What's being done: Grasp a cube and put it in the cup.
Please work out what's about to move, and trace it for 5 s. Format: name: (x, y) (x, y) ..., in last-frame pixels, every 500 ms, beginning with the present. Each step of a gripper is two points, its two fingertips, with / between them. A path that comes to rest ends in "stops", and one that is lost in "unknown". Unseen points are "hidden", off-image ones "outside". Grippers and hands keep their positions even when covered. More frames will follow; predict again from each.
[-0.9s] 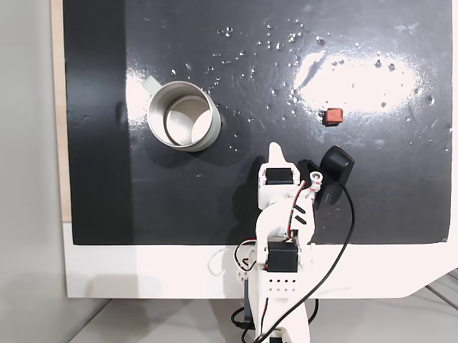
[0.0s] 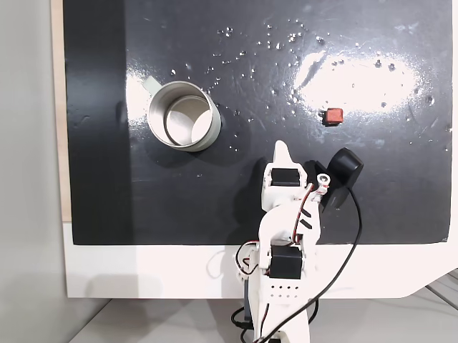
gripper: (284, 144)/(284, 144) (305, 125)/(305, 125) (352, 111)/(352, 111) (351, 112)/(351, 112) (345, 121)/(344, 111) (336, 130)/(331, 96) (340, 131)/(336, 101) (338, 130)/(334, 103) (337, 129)/(334, 109) (337, 129)/(336, 121) (336, 122)/(334, 113)

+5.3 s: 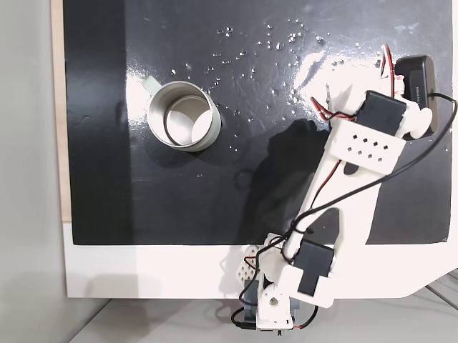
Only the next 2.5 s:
gripper: (339, 108)/(338, 98) (337, 96)/(336, 85) (249, 83)/(245, 72) (194, 110)/(188, 101) (193, 114)/(179, 94) (194, 126)/(177, 102)

